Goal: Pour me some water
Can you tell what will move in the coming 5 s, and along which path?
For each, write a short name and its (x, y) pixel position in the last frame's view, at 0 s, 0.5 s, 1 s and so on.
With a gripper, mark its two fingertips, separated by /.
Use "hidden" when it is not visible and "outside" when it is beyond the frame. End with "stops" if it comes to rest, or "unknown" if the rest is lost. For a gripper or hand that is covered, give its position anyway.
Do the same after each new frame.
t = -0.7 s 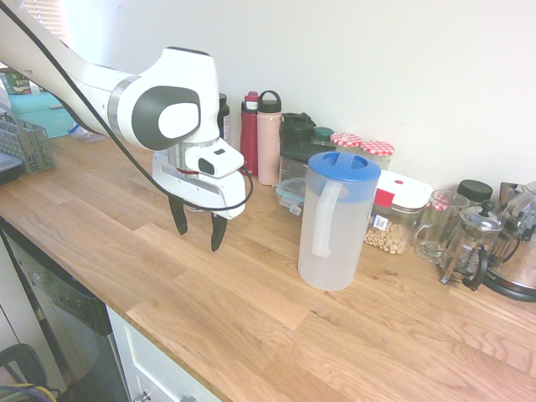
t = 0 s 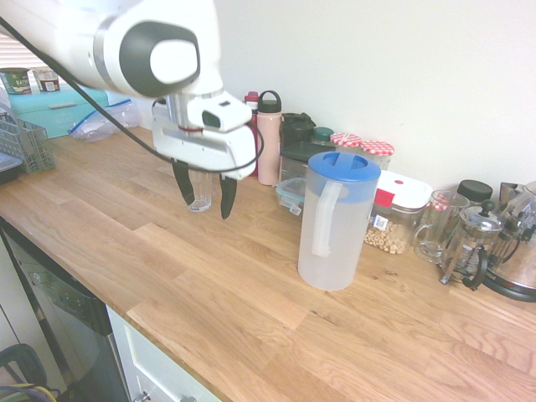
translucent pitcher with blue lid: (336, 220) (336, 220) (336, 220) (336, 220) (336, 220) (336, 220) (321, 208) (292, 185) (264, 163) (229, 155) (210, 157)
gripper: (226, 208)/(193, 195) (294, 172)/(249, 161) (341, 197)/(290, 183) (351, 215)/(302, 200) (348, 224)/(301, 208) (342, 222)/(314, 213) (333, 219)/(323, 216) (330, 205)/(326, 204) (273, 148)/(269, 148) (226, 136)/(222, 136) (212, 134)/(208, 135)

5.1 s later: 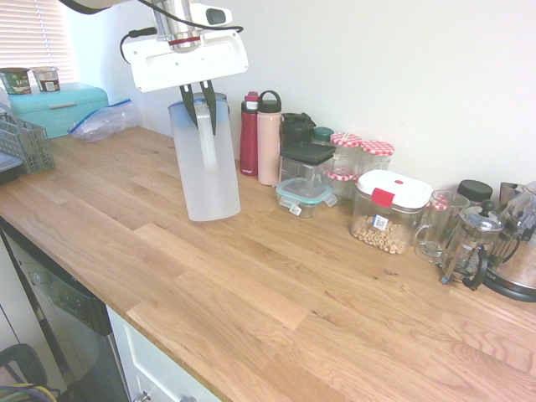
translucent pitcher with blue lid: (206, 157) (209, 166) (212, 174) (214, 176) (214, 170) (216, 163) (251, 153) (301, 181) (335, 202) (320, 209) (316, 214)
gripper: (211, 130)/(207, 131) (211, 122)/(208, 123) (218, 131)/(215, 132) (219, 132)/(216, 134) (218, 133)/(215, 135) (223, 125)/(220, 126) (261, 119)/(257, 120) (310, 163)/(306, 163) (339, 185)/(335, 184) (311, 200)/(307, 199) (304, 207)/(300, 206)

